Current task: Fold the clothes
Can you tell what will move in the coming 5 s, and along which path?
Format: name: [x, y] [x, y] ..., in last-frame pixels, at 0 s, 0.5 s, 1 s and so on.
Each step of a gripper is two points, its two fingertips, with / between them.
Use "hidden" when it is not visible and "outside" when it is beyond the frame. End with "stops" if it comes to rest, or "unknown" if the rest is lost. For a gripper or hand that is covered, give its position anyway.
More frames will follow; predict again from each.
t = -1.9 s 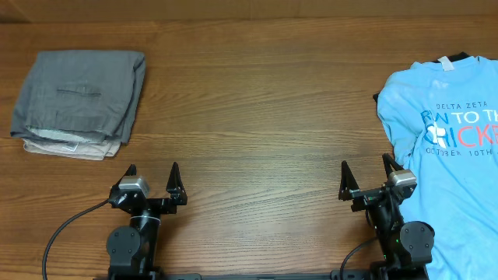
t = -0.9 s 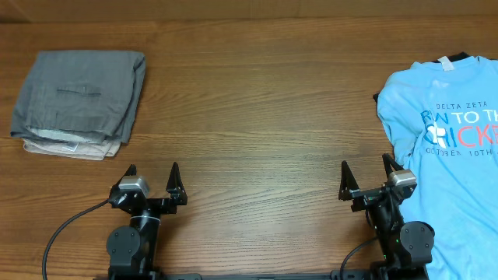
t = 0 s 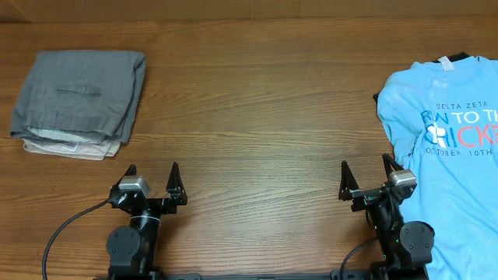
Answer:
robot's right gripper: [344, 163]/[384, 156] [344, 163]/[384, 156] [344, 163]/[384, 156] [344, 163]/[384, 156] [344, 163]/[383, 156] [346, 163]/[382, 159] [389, 170]/[433, 165] [401, 135]/[451, 144] [393, 106]/[447, 114] [407, 107]/[456, 117] [413, 100]/[461, 113]

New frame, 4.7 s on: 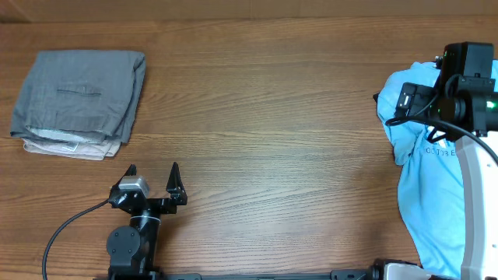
robot's right gripper: [405, 104]/[453, 114] [421, 100]/[461, 114] [399, 93]/[426, 102] [374, 89]/[398, 96] [378, 92]/[394, 98] [381, 89]/[394, 94] [383, 93]/[389, 96] [385, 98]/[385, 98] [391, 90]/[391, 90] [403, 86]/[403, 86] [419, 85]/[419, 85]

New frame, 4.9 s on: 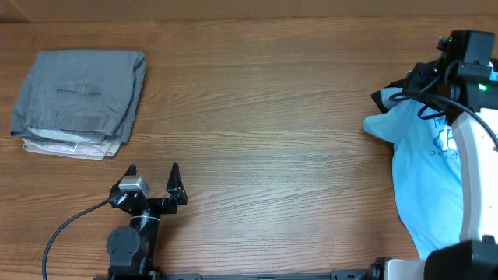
light blue printed T-shirt: [454, 165] [433, 162] [411, 161] [388, 160] [364, 159] stops
robot's left gripper: [135, 166]/[174, 164] [135, 166]/[174, 164] [135, 166]/[174, 164] [135, 166]/[174, 164] [135, 166]/[174, 164] [135, 166]/[174, 164] [135, 166]/[174, 164] [135, 166]/[174, 164] [135, 166]/[174, 164] [148, 165]/[187, 170] [127, 106]/[177, 111]
robot's right gripper: [417, 85]/[417, 85] [393, 84]/[393, 84] [269, 77]/[269, 77] [210, 110]/[210, 109] [206, 105]/[227, 99] [308, 95]/[345, 101] [361, 122]/[401, 138] [374, 140]/[417, 156] stops

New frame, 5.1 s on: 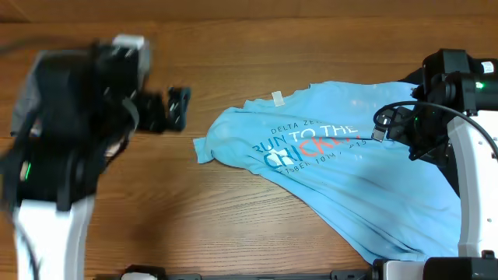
light blue printed T-shirt: [364, 159] [364, 159] [364, 159] [364, 159] [364, 159] [340, 155] [311, 150] [289, 146] [289, 146] [289, 146] [283, 144]
robot's left gripper: [139, 83]/[189, 90] [227, 65]/[258, 76] [240, 99]/[252, 104] [249, 100]/[263, 108] [247, 102]/[257, 108] [231, 97]/[232, 98] [163, 94]/[169, 93] [195, 48]/[201, 47] [263, 59]/[263, 59] [260, 85]/[260, 85] [226, 76]/[228, 76]

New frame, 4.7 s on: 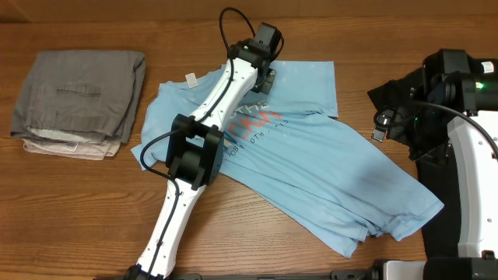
light blue printed T-shirt: [289, 146] [280, 143] [273, 140] [273, 140] [273, 140] [273, 140] [273, 139] [273, 139] [273, 138] [272, 138] [269, 134]
robot's left gripper: [252, 82]/[252, 82] [213, 69]/[216, 69] [235, 15]/[235, 15] [269, 56]/[270, 56] [280, 83]/[280, 83] [284, 79]/[285, 79] [290, 64]/[291, 64] [291, 20]/[292, 20] [255, 43]/[255, 43] [248, 57]/[248, 57] [217, 52]/[218, 52]

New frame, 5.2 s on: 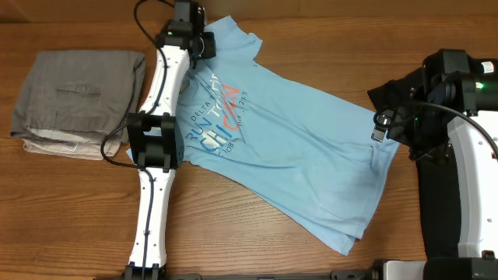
black T-shirt: [461, 159] [461, 159] [461, 159] [461, 159] [461, 159] [461, 159] [461, 159] [461, 160] [469, 165] [475, 169] [475, 169]
robot's left gripper: [205, 48]/[212, 47] [210, 5]/[237, 2] [144, 21]/[194, 10] stops
robot's right gripper: [374, 139]/[418, 156] [374, 139]/[418, 156] [383, 122]/[427, 136] [389, 90]/[434, 103] [387, 94]/[388, 94] [390, 103]/[390, 103] [394, 108]/[394, 108] [395, 109]/[395, 109] [438, 120]/[438, 120] [476, 87]/[496, 103] [431, 69]/[440, 75]

